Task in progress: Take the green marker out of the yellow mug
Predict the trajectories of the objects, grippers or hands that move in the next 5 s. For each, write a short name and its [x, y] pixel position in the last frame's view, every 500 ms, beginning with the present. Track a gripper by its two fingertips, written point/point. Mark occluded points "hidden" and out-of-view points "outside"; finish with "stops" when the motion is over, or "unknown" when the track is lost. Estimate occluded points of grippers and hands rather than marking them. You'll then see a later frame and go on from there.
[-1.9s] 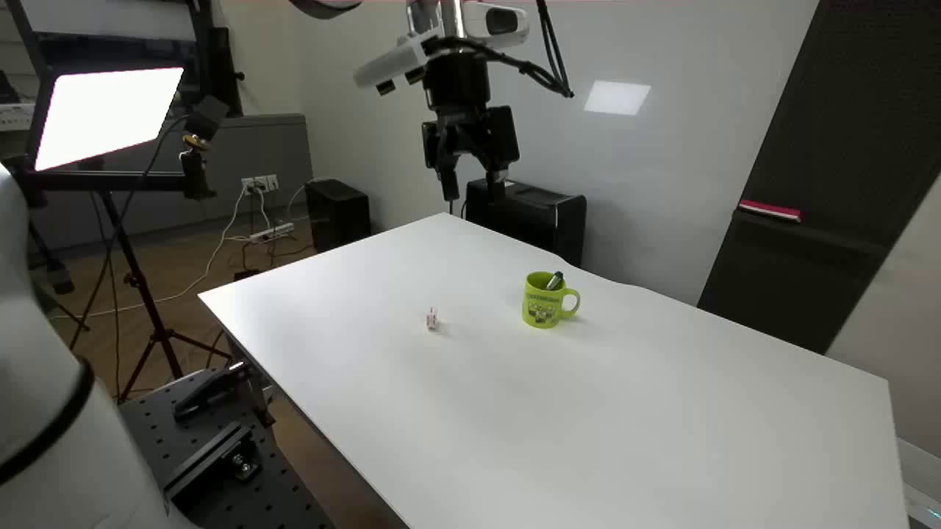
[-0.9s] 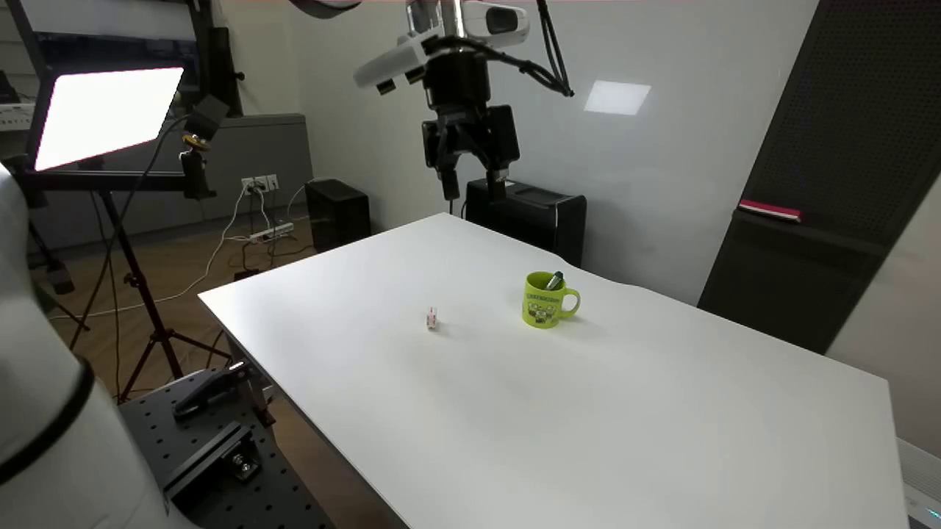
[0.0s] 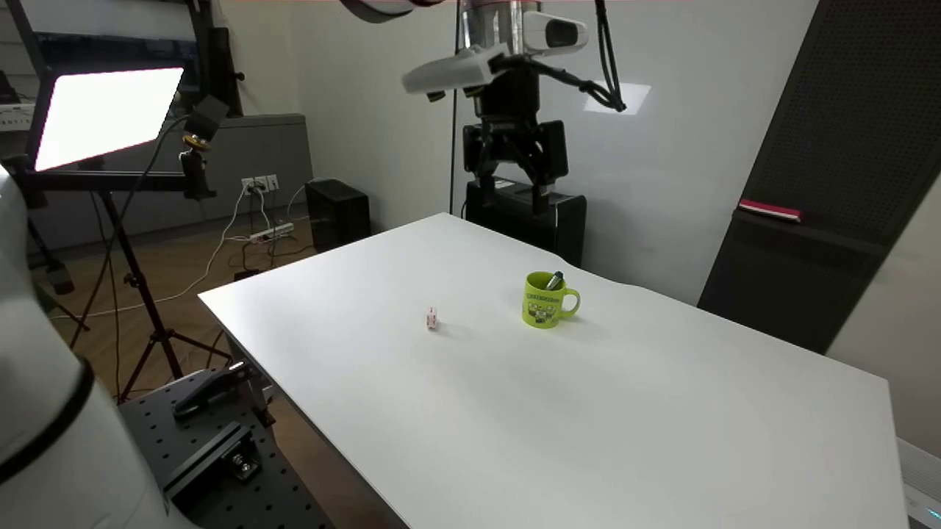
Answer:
gripper: [538, 212]/[491, 204] [597, 205]/[543, 194] [614, 198]/[561, 185] [628, 226]/[577, 209] [618, 224]/[573, 203] [597, 223]/[555, 204] [596, 225]/[554, 205] [594, 229]/[552, 210] [588, 254]/[548, 233] [580, 272]/[542, 251] [583, 279]/[546, 257]

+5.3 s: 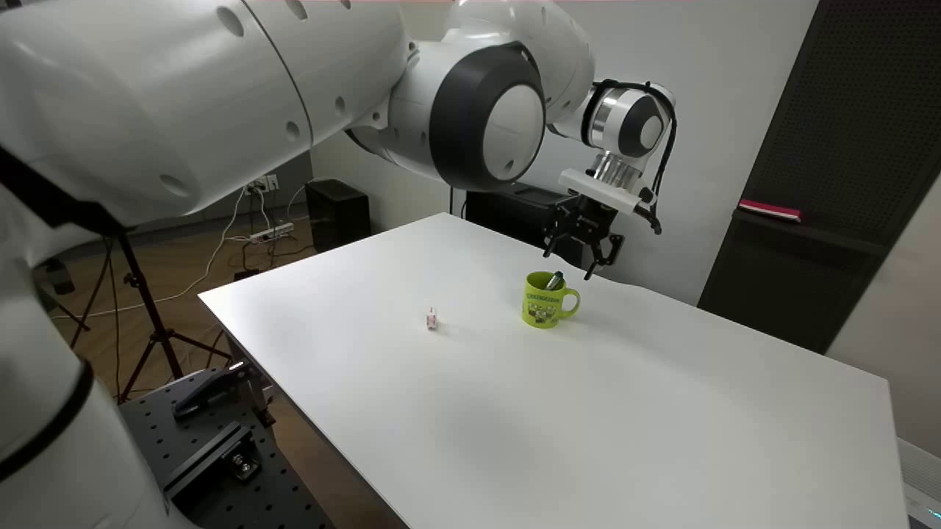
gripper: [585, 280]/[547, 259] [581, 293]/[545, 273] [580, 292]/[544, 273] [584, 287]/[548, 271] [585, 288]/[548, 274] [594, 284]/[555, 273] [595, 282]/[557, 270] [590, 283]/[553, 272] [584, 289]/[554, 279] [572, 292]/[560, 288] [569, 295]/[559, 292]

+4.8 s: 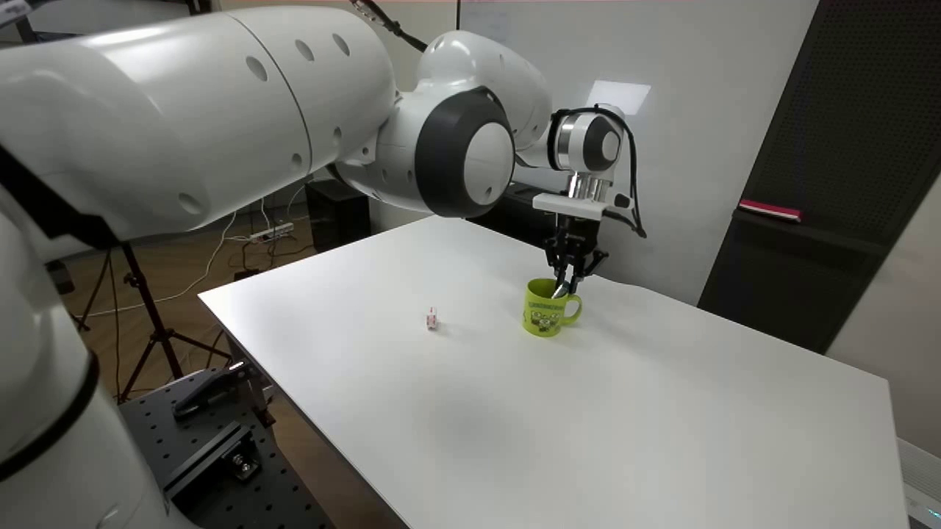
green marker: [550, 304] [549, 305] [551, 292] [554, 278] [552, 263] [538, 248] [514, 242] [499, 257] [490, 270] [479, 279] [471, 290]
gripper: [571, 294]/[560, 290] [566, 293]/[556, 290] [564, 279]/[555, 277] [567, 266]/[558, 263] [570, 250]/[560, 248] [555, 233]/[546, 231] [531, 229]/[522, 225] [518, 248]/[509, 243] [510, 264]/[502, 259] [497, 271]/[489, 266] [488, 280]/[480, 275]

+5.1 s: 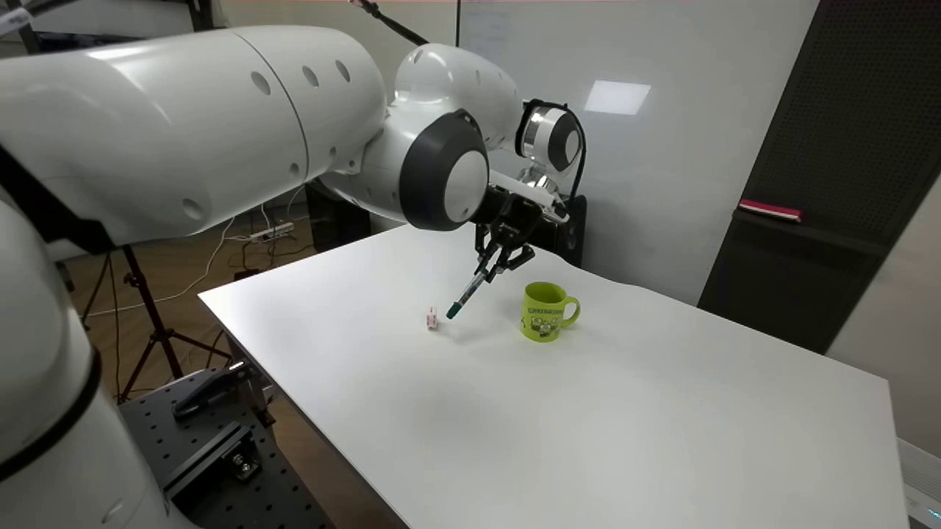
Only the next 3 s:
green marker: [469, 292] [465, 303] [463, 325] [462, 336] stops
gripper: [487, 283]/[478, 278] [482, 294]/[473, 289] [488, 301]/[469, 291] [502, 302]/[465, 284] [504, 295]/[467, 279] [515, 277]/[484, 264] [520, 258]/[490, 246]

